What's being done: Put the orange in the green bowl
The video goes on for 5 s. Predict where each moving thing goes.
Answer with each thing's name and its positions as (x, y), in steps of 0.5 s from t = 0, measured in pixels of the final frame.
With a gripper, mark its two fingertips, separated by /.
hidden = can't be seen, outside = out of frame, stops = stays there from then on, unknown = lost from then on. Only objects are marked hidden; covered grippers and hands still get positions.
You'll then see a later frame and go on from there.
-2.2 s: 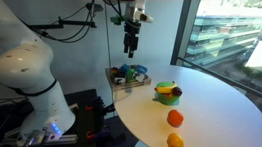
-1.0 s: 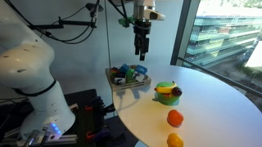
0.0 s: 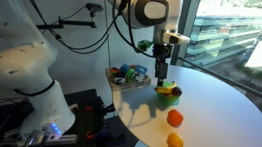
gripper: (159, 86)/(157, 78) (160, 94)/(158, 85) (163, 93)/(157, 83) (172, 90)/(159, 82) (173, 90)/(159, 82) (172, 92)/(159, 83) (173, 98)/(159, 88) (179, 106)/(164, 96) (183, 114)/(168, 103) (183, 119)/(168, 107) (183, 121)/(168, 109)

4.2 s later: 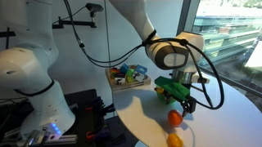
red-orange round fruit: (175, 118) (175, 118) (175, 118) (176, 118) (177, 117) (180, 111) (181, 98) (180, 83) (172, 79) (167, 78) (165, 80)
gripper: (183, 116)/(168, 105) (183, 120)/(168, 108) (183, 122)/(168, 110) (181, 124)/(167, 112) (181, 124)/(169, 113) (185, 118)/(173, 108) (188, 104)/(175, 96) (185, 87)/(173, 81) (176, 81)/(166, 75) (168, 81)/(159, 76) (167, 84)/(157, 79)

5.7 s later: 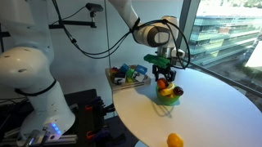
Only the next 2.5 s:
gripper: (166, 87)/(157, 82) (167, 87)/(156, 81) (168, 87)/(156, 81) (168, 85)/(157, 79) (166, 83)/(157, 76) (161, 79)/(151, 72)

